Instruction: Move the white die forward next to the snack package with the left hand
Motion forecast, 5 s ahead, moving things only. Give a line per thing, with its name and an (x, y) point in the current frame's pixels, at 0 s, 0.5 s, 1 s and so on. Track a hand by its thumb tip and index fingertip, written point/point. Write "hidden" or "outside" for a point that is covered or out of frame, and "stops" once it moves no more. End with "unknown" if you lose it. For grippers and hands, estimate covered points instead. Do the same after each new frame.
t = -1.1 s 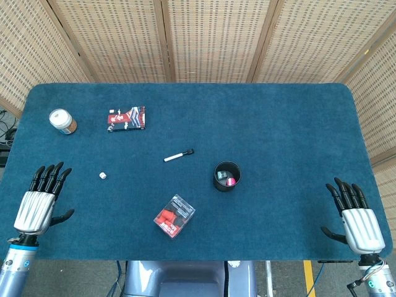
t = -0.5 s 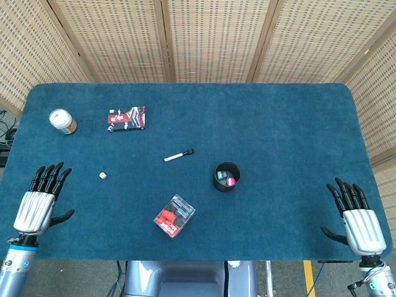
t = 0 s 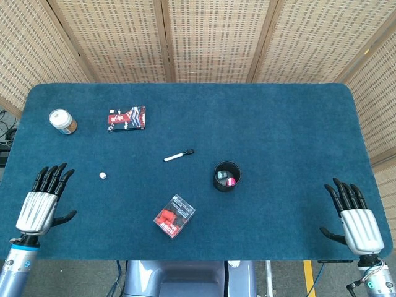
left robot hand: (76, 212)/(74, 170) (80, 211)/(87, 178) (77, 196)/(88, 172) (87, 188)/(98, 171) (91, 182)/(99, 169) (96, 181)/(102, 170) (99, 180)/(105, 170) (102, 179)/(107, 172) (103, 179)/(107, 172) (102, 179)/(105, 173) (103, 176)/(106, 169)

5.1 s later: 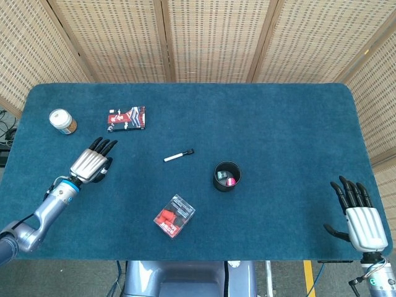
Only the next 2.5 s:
white die: (103, 171) (112, 146) (121, 122) (131, 122) (146, 122) (161, 106)
left robot hand: (103, 175)/(106, 168) (112, 151)/(115, 144) (122, 129)/(125, 120) (126, 130)/(131, 115) (120, 137)/(131, 111) (114, 145)/(125, 121)

